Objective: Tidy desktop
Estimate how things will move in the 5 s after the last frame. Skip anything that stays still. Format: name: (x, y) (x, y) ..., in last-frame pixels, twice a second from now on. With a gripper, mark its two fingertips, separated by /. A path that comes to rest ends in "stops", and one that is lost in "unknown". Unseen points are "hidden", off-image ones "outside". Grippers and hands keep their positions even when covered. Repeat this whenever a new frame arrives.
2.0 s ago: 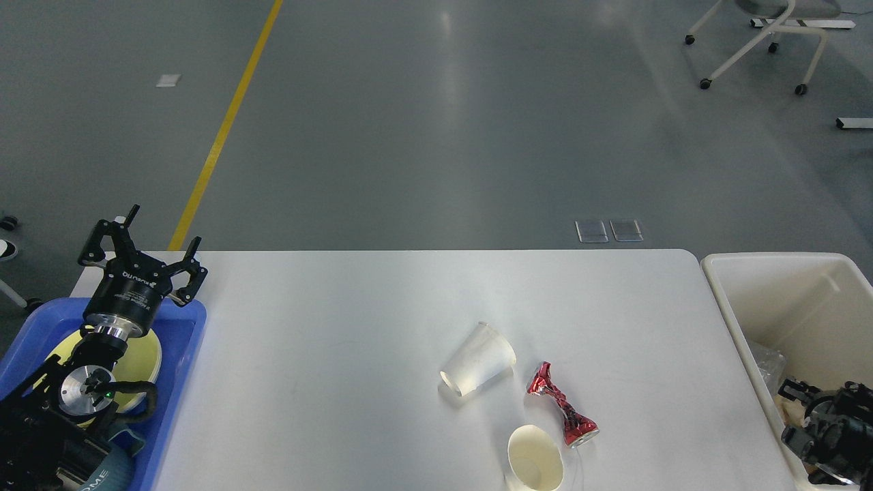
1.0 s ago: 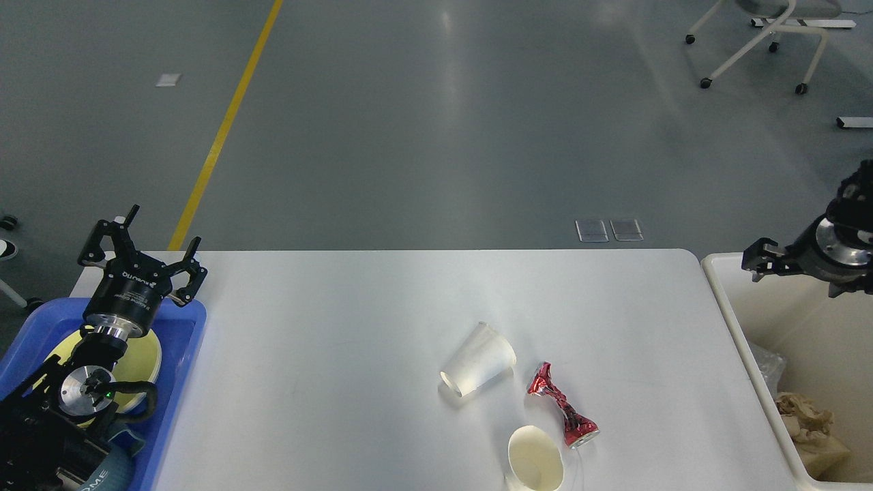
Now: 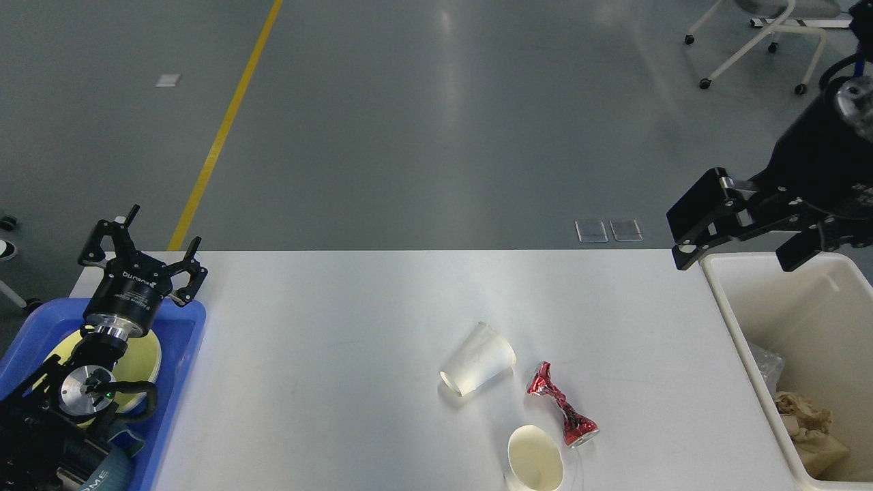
white paper cup: (477, 361) (477, 361) (477, 361) (477, 361) (477, 361) (477, 361) (476, 362) (469, 365) (460, 366) (479, 333) (596, 313)
robot's right gripper: (677, 256)/(773, 257) (661, 274)/(755, 271) (555, 336)/(631, 322) (481, 306)/(542, 317) (462, 328)/(500, 370) (468, 338)/(502, 380) (470, 328)/(501, 371) (478, 346)/(490, 362) (476, 353)/(476, 353) (501, 311)/(501, 311) (600, 280)/(600, 280)

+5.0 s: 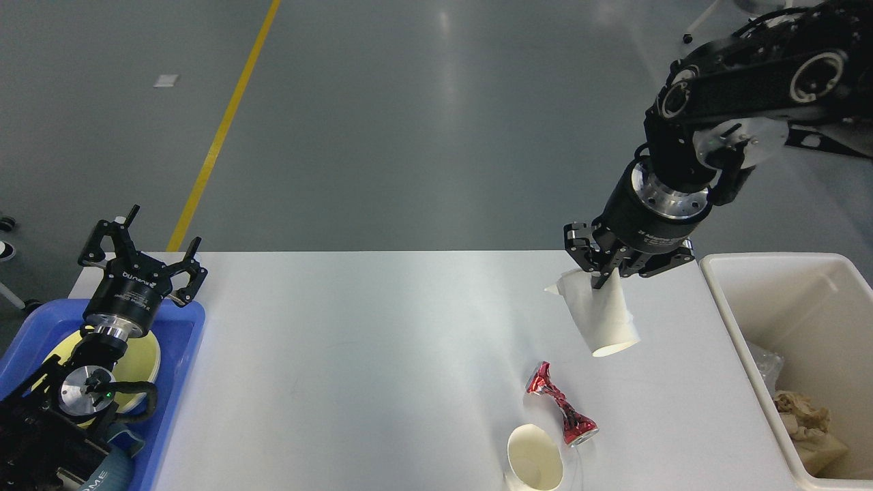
white paper cup: (597, 312) (639, 321) (787, 317) (849, 380) (835, 401) (829, 401) (803, 415) (796, 427) stops
robot's right gripper: (602, 281)/(602, 281) (639, 289)/(639, 289) (805, 290)/(805, 290) outside (859, 395)/(861, 396) (820, 381)/outside (821, 377)/outside (795, 328)/(860, 353) (738, 281)/(816, 282) (668, 298)/(755, 301) (658, 300)/(746, 302)

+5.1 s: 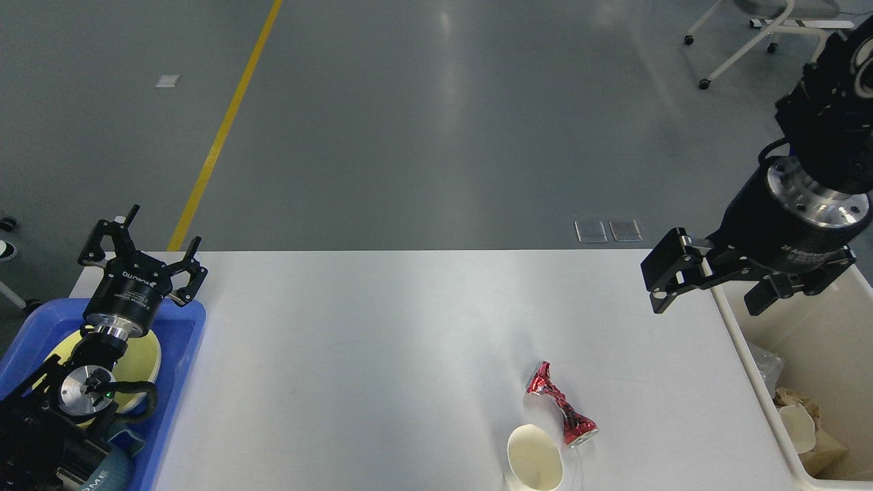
white paper cup: (535, 461) (535, 461) (535, 462) (536, 462) (540, 454) (566, 399) (627, 342) (710, 311) (783, 349) (813, 398) (806, 401)
robot's right gripper: (649, 316)/(734, 316) (574, 413)/(643, 412) (536, 460)/(598, 459) (561, 462)/(561, 462) (558, 459)/(558, 459) (582, 399)/(582, 399) (627, 350)/(627, 350) (747, 321)/(747, 321) (845, 346)/(845, 346) (840, 408)/(840, 408) (835, 410)/(835, 410)

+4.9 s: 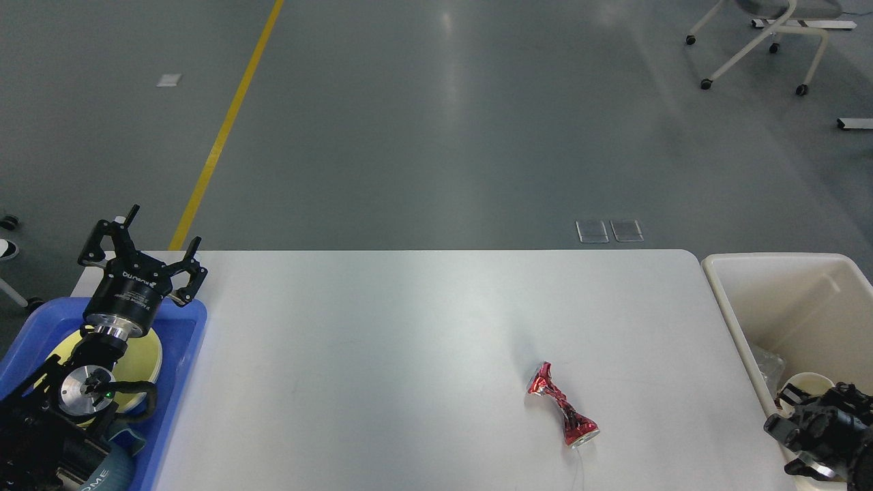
white paper cup: (805, 402) (813, 390) (780, 402) stops
robot's right gripper: (833, 410)/(833, 410) (818, 374)/outside (817, 361)/outside (750, 282)/(816, 300) (691, 245)/(764, 251) (675, 257)/(753, 265) (634, 269)/(711, 277) (565, 364)/(620, 344) (540, 415)/(588, 395) (546, 424)/(584, 410) (569, 417)/(569, 417)

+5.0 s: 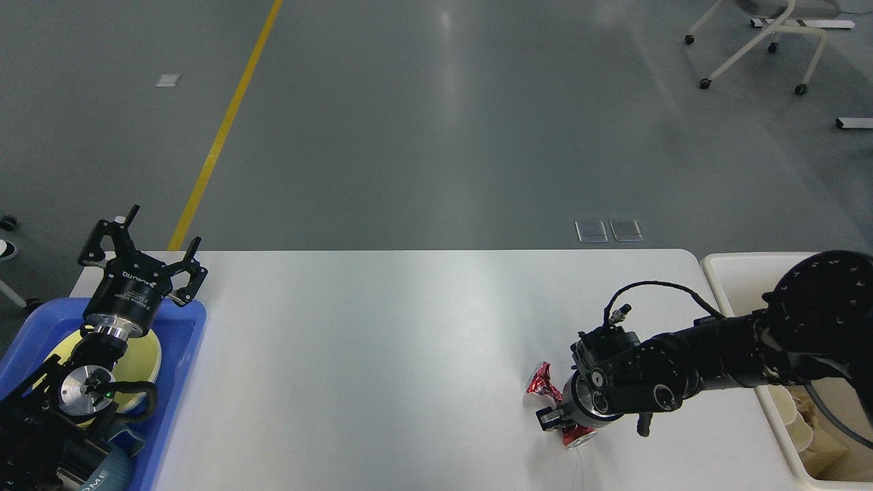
crushed red can: (562, 405) (573, 402) (620, 353) (661, 312) (751, 311) (833, 332) (849, 396) (851, 413) hidden hidden hidden
robot's right gripper: (569, 417)/(569, 417) (574, 413)/(574, 413) (613, 355)/(613, 355) (652, 325)/(652, 325) (715, 310)/(715, 310) (832, 338)/(832, 338) (854, 406)/(854, 406) (828, 396)/outside (828, 386)/outside (826, 295)/(858, 346) (758, 148)/(727, 200)

